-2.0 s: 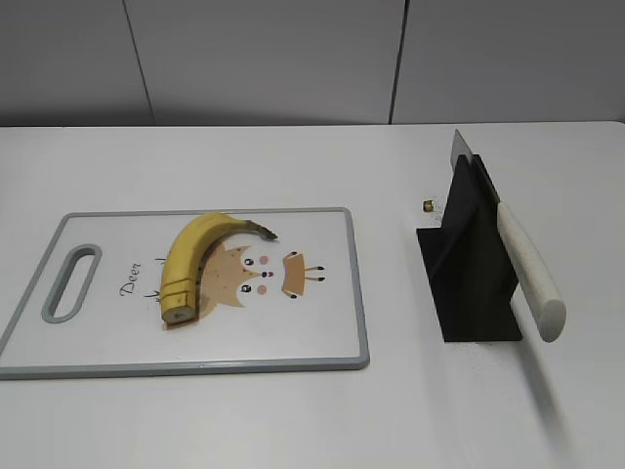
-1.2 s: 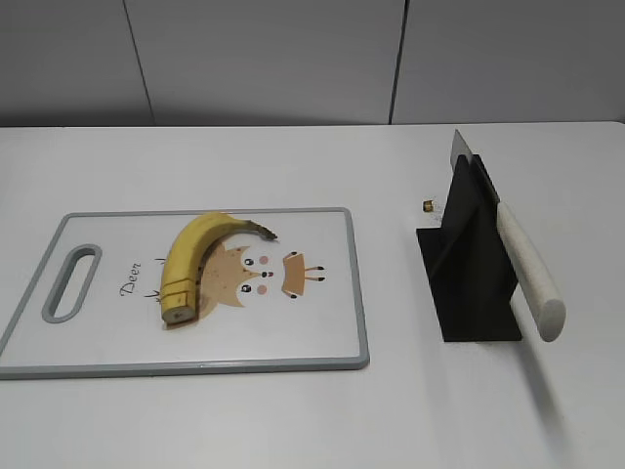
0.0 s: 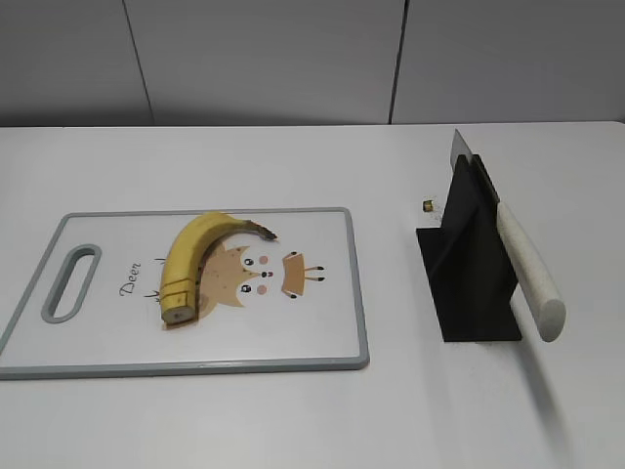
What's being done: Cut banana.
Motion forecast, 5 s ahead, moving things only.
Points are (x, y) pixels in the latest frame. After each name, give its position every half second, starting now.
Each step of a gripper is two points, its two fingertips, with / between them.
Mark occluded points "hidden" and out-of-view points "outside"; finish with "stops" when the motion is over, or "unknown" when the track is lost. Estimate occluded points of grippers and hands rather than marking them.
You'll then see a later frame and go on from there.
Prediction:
knife with white handle: (510, 236) (510, 236) (510, 236) (510, 236) (510, 236) (510, 236) (510, 236) (511, 236) (516, 229) (527, 175) (520, 75)
robot's right gripper: outside outside outside outside (537, 248)/(607, 249) (499, 277)/(563, 276) (487, 297)/(542, 296) (513, 308)/(532, 307) (518, 304)/(538, 303) (530, 241)/(550, 240) (526, 101)/(547, 101)

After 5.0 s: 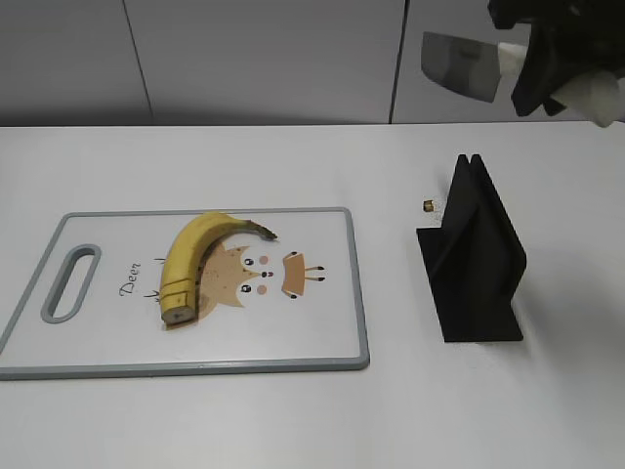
knife with white handle: (520, 75) (477, 50) (434, 26) (369, 24) (277, 77) (232, 115) (226, 112) (218, 119) (214, 161) (222, 226) (230, 244)
robot's left gripper: outside outside outside outside outside/(1, 95) (76, 70)/(78, 126) (90, 96)/(92, 144) (89, 128)/(89, 129) (85, 184)/(85, 184) (106, 243)/(106, 244) (113, 270)/(113, 271)
robot's right gripper: (526, 101)/(547, 101) (543, 81)/(564, 80) (509, 27)/(526, 21) (435, 58)/(441, 47) (365, 103)/(364, 91) (327, 133)/(325, 122) (317, 131)/(315, 120) (314, 127)/(313, 115) (307, 186)/(306, 175) (313, 235)/(312, 223) (312, 246)/(312, 234)

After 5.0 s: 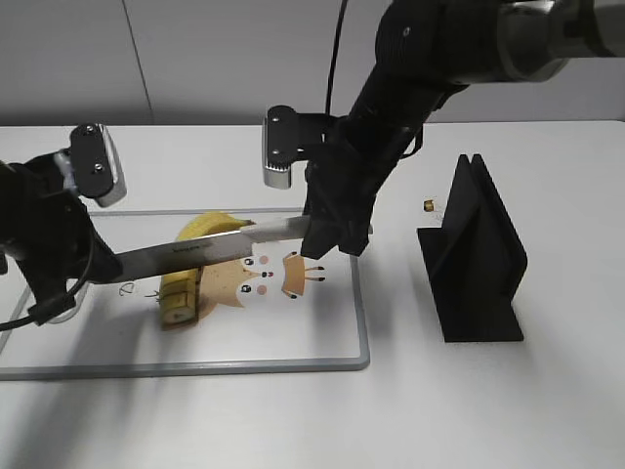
knife with white handle: (230, 244) (230, 241) (232, 242) (233, 245) (234, 251) (235, 257) (234, 255) (230, 243) (219, 195) (213, 162) (223, 156)
robot's left gripper: (113, 270)/(113, 271) (115, 264)/(115, 265) (117, 271)/(118, 271) (120, 275)/(120, 276) (127, 289)/(127, 290) (130, 289)/(130, 290) (128, 282)/(129, 283) (119, 269)/(119, 270) (95, 221)/(95, 221) (68, 174)/(68, 174) (57, 141)/(67, 179)
robot's right gripper: (312, 246)/(312, 234) (309, 242)/(309, 229) (310, 243)/(309, 230) (309, 245)/(309, 232) (311, 271)/(311, 259) (310, 276)/(310, 263) (310, 269)/(310, 257) (308, 250)/(308, 237) (308, 204)/(307, 191) (307, 163)/(306, 147) (314, 162)/(314, 149)

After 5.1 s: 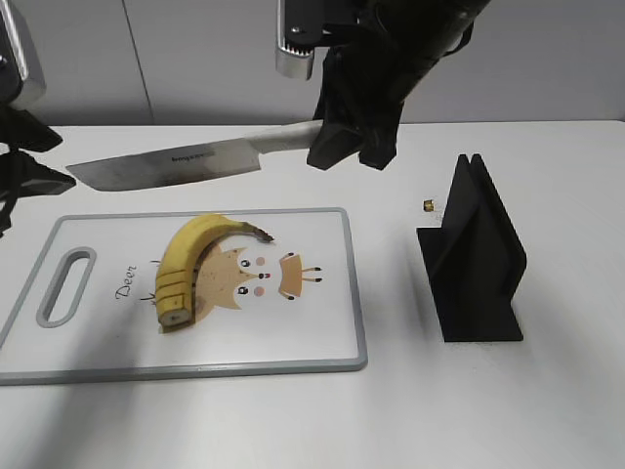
knife with white handle: (227, 157) (256, 117) (286, 43) (351, 6) (461, 38) (524, 100) (530, 152) (530, 164) (530, 179) (522, 205) (521, 218)
robot's left gripper: (55, 133)/(69, 187) (11, 42)/(56, 103) outside outside stops
robot's right gripper: (317, 161)/(316, 148) (318, 131)/(319, 119) (341, 59)/(350, 50) (380, 14)/(396, 9) (486, 70)/(505, 67) (546, 131)/(567, 131) (532, 182)/(552, 184) (534, 190)/(554, 191) (538, 205)/(559, 206) (528, 241)/(548, 243) (525, 256)/(546, 258)

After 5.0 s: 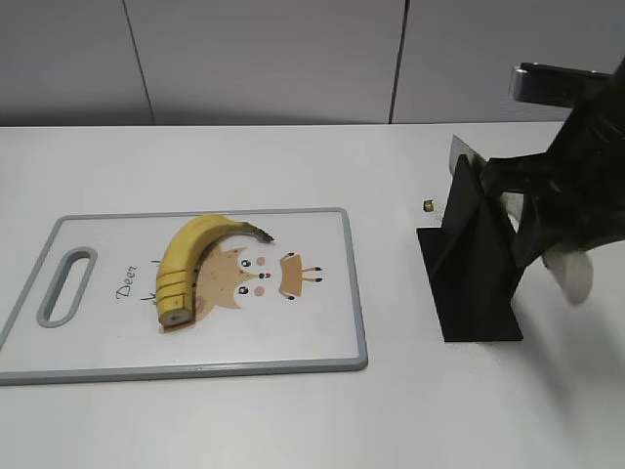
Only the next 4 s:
knife with white handle: (520, 219) (513, 245) stops
robot's right gripper: (522, 257)/(545, 259) (488, 244)/(552, 250) (530, 209)/(600, 203) outside outside outside stops

